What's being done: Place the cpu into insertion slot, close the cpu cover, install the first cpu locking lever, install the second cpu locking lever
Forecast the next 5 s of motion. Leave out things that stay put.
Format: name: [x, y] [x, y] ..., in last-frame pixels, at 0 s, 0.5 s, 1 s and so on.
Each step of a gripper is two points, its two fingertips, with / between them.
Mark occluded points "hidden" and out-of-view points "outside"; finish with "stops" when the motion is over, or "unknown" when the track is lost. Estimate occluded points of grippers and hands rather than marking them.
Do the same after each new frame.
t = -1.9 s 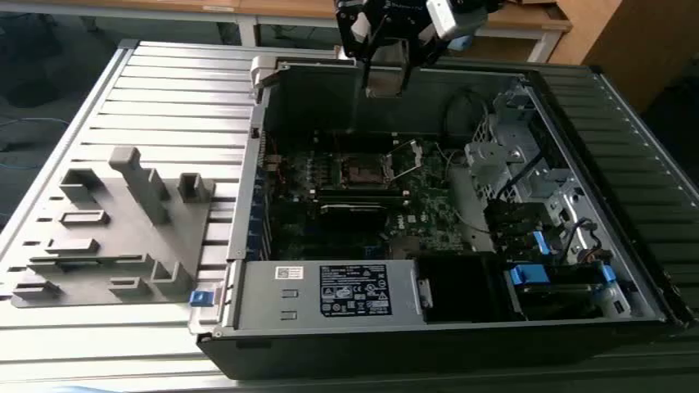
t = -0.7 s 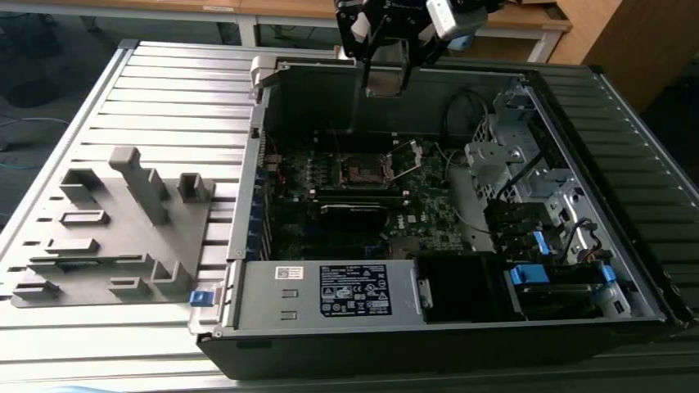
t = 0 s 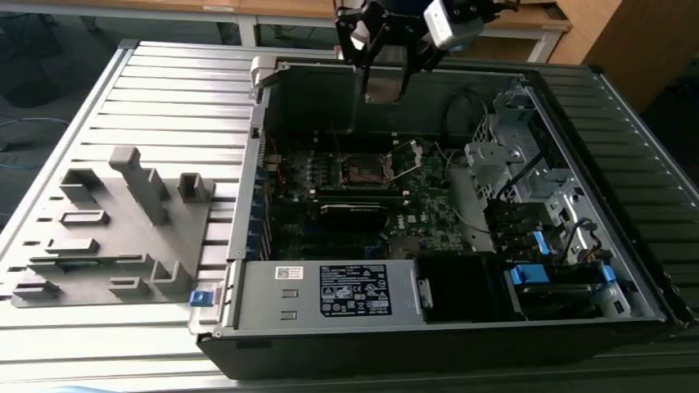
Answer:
silver CPU chip: [382, 91] [382, 93] [381, 95] [381, 95] [381, 96] [380, 99] [380, 101] [380, 103] [379, 108] [378, 112] [377, 117]
gripper: [397, 92]/[366, 91] [396, 97]/[366, 95] [396, 97]/[366, 96] [396, 98]/[366, 96] [396, 98]/[366, 96] [396, 100]/[365, 99] [395, 103]/[365, 102] [395, 104]/[365, 103] [394, 108]/[364, 107] [393, 113]/[364, 112] [392, 117]/[363, 116]

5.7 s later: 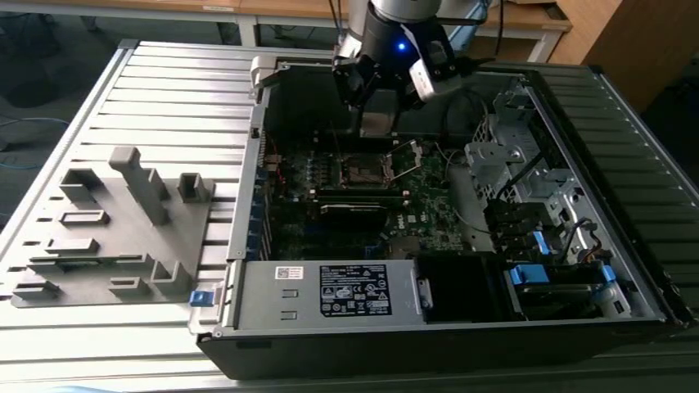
silver CPU chip: [376, 124] [375, 128] [374, 131] [374, 134] [373, 137] [372, 139] [372, 140] [371, 143] [370, 147] stops
gripper: [391, 123]/[362, 123] [390, 128]/[362, 127] [389, 132]/[361, 131] [389, 133]/[361, 132] [388, 136]/[361, 135] [388, 137]/[361, 136] [387, 137]/[360, 136] [387, 140]/[360, 139] [386, 143]/[359, 143] stops

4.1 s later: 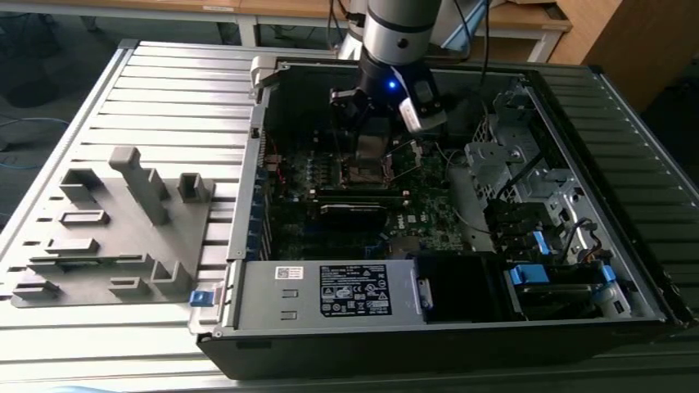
gripper: [386, 144]/[359, 144] [384, 147]/[358, 146] [383, 149]/[357, 148] [383, 152]/[357, 151] [383, 152]/[357, 151] [383, 153]/[358, 151] [384, 154]/[358, 150] stops

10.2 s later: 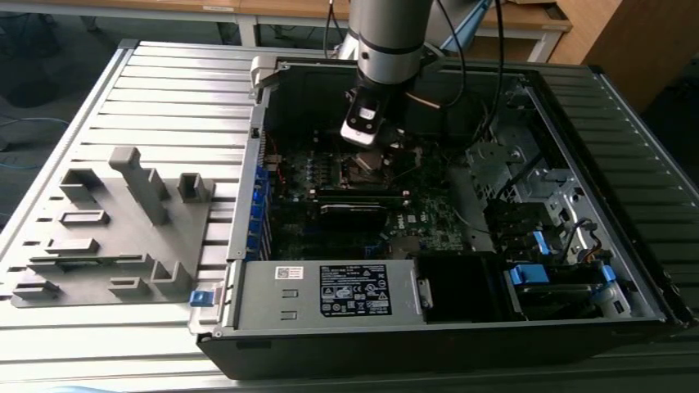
gripper: [385, 164]/[369, 148] [385, 166]/[370, 149] [385, 167]/[372, 149] [384, 168]/[373, 149] [384, 168]/[375, 149] [383, 169]/[376, 150] [382, 170]/[378, 150] [381, 171]/[379, 151] [380, 171]/[378, 151] [376, 172]/[374, 152] [374, 174]/[372, 154]

